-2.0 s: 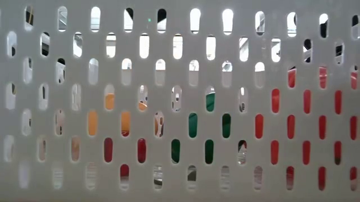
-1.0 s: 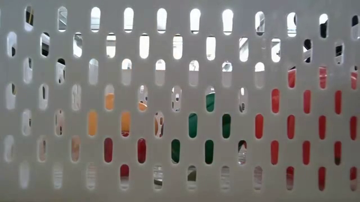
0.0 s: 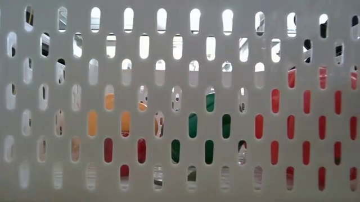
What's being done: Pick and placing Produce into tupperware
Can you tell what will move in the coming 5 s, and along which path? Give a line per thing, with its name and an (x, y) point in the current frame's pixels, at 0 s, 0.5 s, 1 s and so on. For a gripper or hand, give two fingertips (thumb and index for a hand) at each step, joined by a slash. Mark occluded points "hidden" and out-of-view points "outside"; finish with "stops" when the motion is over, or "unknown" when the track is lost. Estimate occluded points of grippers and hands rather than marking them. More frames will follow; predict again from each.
black robot gripper: outside outside outside outside outside (104, 60)/(124, 60) (105, 65)/(126, 65) (106, 71)/(129, 71) (107, 73)/(129, 73) (106, 72)/(129, 71) (103, 71)/(128, 70)

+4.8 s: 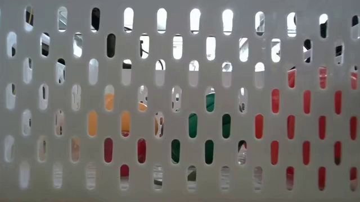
black robot gripper: (104, 70)/(128, 68) (100, 73)/(128, 72) (97, 76)/(127, 76) (97, 76)/(127, 76) (96, 77)/(127, 77) (95, 78)/(127, 78) stops

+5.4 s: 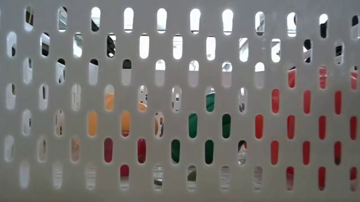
black robot gripper: (93, 80)/(127, 80) (94, 79)/(127, 79) (94, 78)/(126, 78) (94, 74)/(122, 74) (93, 71)/(117, 71) (92, 63)/(113, 63) (90, 51)/(111, 51) (87, 38)/(110, 38) outside outside outside

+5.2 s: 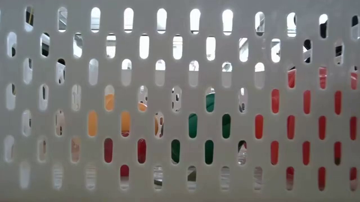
human hand: outside outside outside outside outside outside outside outside outside (157, 34)/(143, 42) (153, 57)/(139, 65)

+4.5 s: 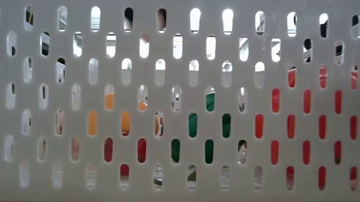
human hand: (157, 34)/(143, 42) (153, 57)/(139, 65) (146, 84)/(131, 81) (155, 84)/(138, 91) outside outside outside outside outside outside outside

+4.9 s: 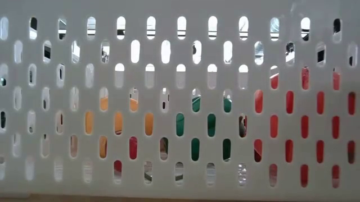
black robot gripper: outside outside outside (104, 31)/(121, 31) (102, 40)/(121, 40) (97, 65)/(116, 65) (94, 67)/(117, 67) (91, 70)/(119, 70) (88, 68)/(117, 68) stops

